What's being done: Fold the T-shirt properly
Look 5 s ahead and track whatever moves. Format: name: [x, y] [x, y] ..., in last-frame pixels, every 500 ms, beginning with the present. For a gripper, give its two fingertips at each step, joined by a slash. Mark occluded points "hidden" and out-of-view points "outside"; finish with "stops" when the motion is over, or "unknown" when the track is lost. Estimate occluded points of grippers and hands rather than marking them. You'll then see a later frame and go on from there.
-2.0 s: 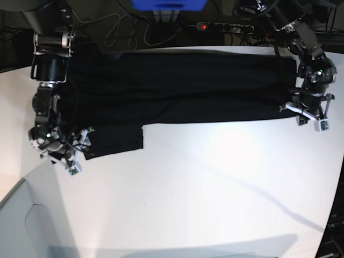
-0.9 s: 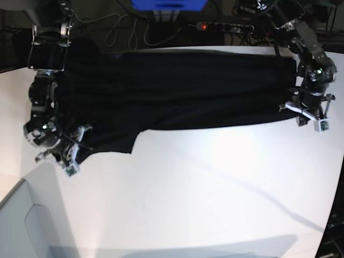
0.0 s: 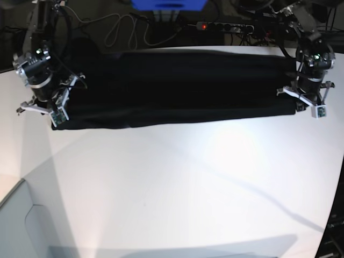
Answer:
robot's left gripper: [307, 110]/[306, 110] [307, 99]/[306, 99] [303, 93]/[302, 93] [301, 88]/[300, 89] [301, 88]/[300, 88] [301, 88]/[300, 88] [301, 87]/[300, 88] [306, 84]/[300, 86] [320, 89]/[308, 96] [307, 75]/[297, 83] [295, 77]/[293, 79]
robot's right gripper: [58, 122]/[57, 122] [69, 95]/[69, 96] [60, 89]/[59, 89] [59, 88]/[59, 89] [64, 74]/[49, 82] [67, 88]/[49, 96] [80, 88]/[63, 96] [80, 91]/[63, 99] [88, 93]/[70, 101] [86, 96]/[69, 104] [86, 96]/[69, 104]

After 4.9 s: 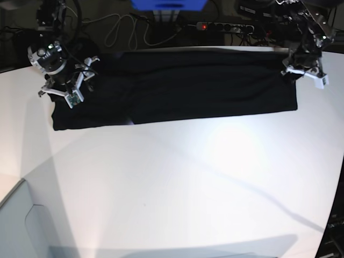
black T-shirt with sun print: [168, 85] [170, 85] [164, 87] [157, 88] [149, 88] [147, 88] [145, 88] [144, 88] [144, 88] [145, 88] [142, 88]
robot's left gripper: [299, 76]/[292, 81] [300, 83]/[299, 83] [286, 102]/[284, 102] [223, 101]/[222, 101] [184, 89]/[182, 89] [178, 92]/[176, 91] [172, 95]/[171, 94] [174, 96]/[163, 91] [193, 108]/[175, 101] [278, 109]/[261, 111] [274, 98]/[258, 101]
robot's right gripper: [86, 96]/[69, 104] [86, 96]/[68, 104] [85, 96]/[68, 104] [85, 96]/[68, 104] [85, 96]/[68, 104] [85, 96]/[68, 104] [85, 96]/[68, 104] [85, 95]/[68, 103] [75, 106]/[56, 114] [76, 101]/[53, 108] [72, 93]/[51, 97]

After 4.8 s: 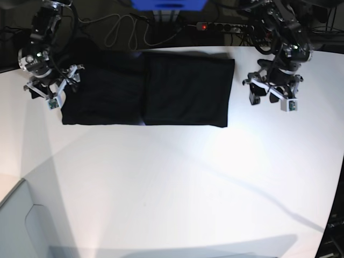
black T-shirt with sun print: [145, 88] [136, 89] [129, 91] [132, 93] [141, 94] [157, 95] [174, 96] [176, 95] stops
robot's left gripper: [277, 102]/[260, 105] [272, 94]/[257, 97] [271, 91]/[256, 94] [271, 91]/[256, 94] [251, 89]/[236, 90] [234, 93]/[218, 93] [232, 95]/[216, 95] [232, 94]/[216, 95] [246, 91]/[230, 91] [272, 92]/[255, 94] [312, 85]/[297, 91]
robot's right gripper: [70, 94]/[48, 98] [63, 103]/[61, 103] [50, 105]/[48, 105] [52, 112]/[50, 112] [93, 113]/[91, 114] [155, 108]/[154, 109] [194, 107]/[193, 108] [203, 107]/[202, 108] [200, 110]/[185, 134] [173, 108]/[155, 129] [206, 70]/[196, 95]

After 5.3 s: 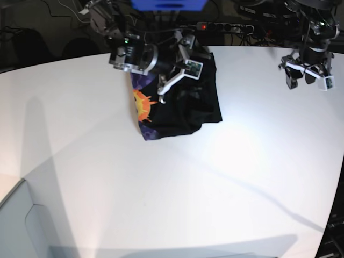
black T-shirt with sun print: [176, 93] [176, 94] [176, 94] [176, 94] [176, 93] [176, 93] [176, 94] [176, 95] [176, 95] [182, 91] [186, 88]
robot's left gripper: [313, 82]/[298, 87] [322, 75]/[308, 81] [322, 73]/[308, 79] stops
robot's right gripper: [207, 68]/[197, 93] [193, 95]/[180, 118] [212, 97]/[200, 119] [205, 98]/[193, 122] [207, 50]/[200, 74] [204, 76]/[194, 101] [190, 122]/[190, 123] [209, 120]/[209, 121] [218, 127]/[218, 128] [208, 125]/[207, 125] [230, 116]/[230, 116]

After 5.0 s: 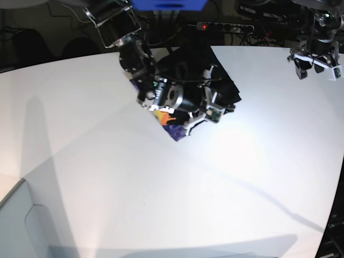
robot's left gripper: [322, 71]/[308, 77] [322, 71]/[307, 77] [322, 71]/[308, 77] [322, 71]/[308, 77] [322, 70]/[307, 76] [318, 69]/[304, 75] [286, 66]/[275, 73] [252, 68]/[232, 78] [249, 63]/[232, 74] [233, 70]/[223, 76] [230, 72]/[226, 74]
robot's right gripper: [230, 116]/[230, 116] [196, 103]/[196, 104] [221, 67]/[221, 68] [215, 91]/[215, 91] [218, 85]/[218, 86] [223, 87]/[223, 88] [195, 107]/[195, 108] [175, 111]/[174, 112] [166, 117]/[166, 117] [166, 117]/[166, 117] [158, 126]/[158, 126]

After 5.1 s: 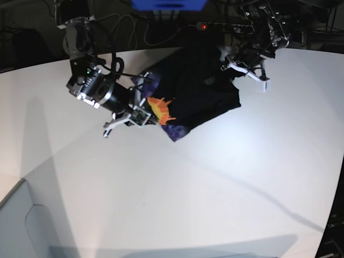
black T-shirt with sun print: [188, 89] [170, 91] [155, 102] [145, 105] [144, 107] [144, 106] [151, 113] [151, 113] [155, 110] [162, 106] [167, 103]
robot's left gripper: [229, 73]/[227, 74] [206, 96]/[204, 95] [181, 123]/[180, 121] [162, 132]/[161, 129] [160, 143]/[156, 127] [181, 163]/[169, 148] [191, 159]/[178, 146] [208, 164]/[191, 156] [264, 134]/[247, 135] [261, 102]/[245, 104] [268, 108]/[252, 111]
robot's right gripper: [153, 128]/[153, 129] [118, 137]/[118, 138] [92, 132]/[91, 132] [95, 118]/[95, 118] [96, 116]/[95, 116] [96, 116]/[96, 116] [103, 115]/[103, 115] [102, 117]/[102, 117] [101, 143]/[100, 143] [113, 130]/[113, 130] [118, 104]/[117, 105]

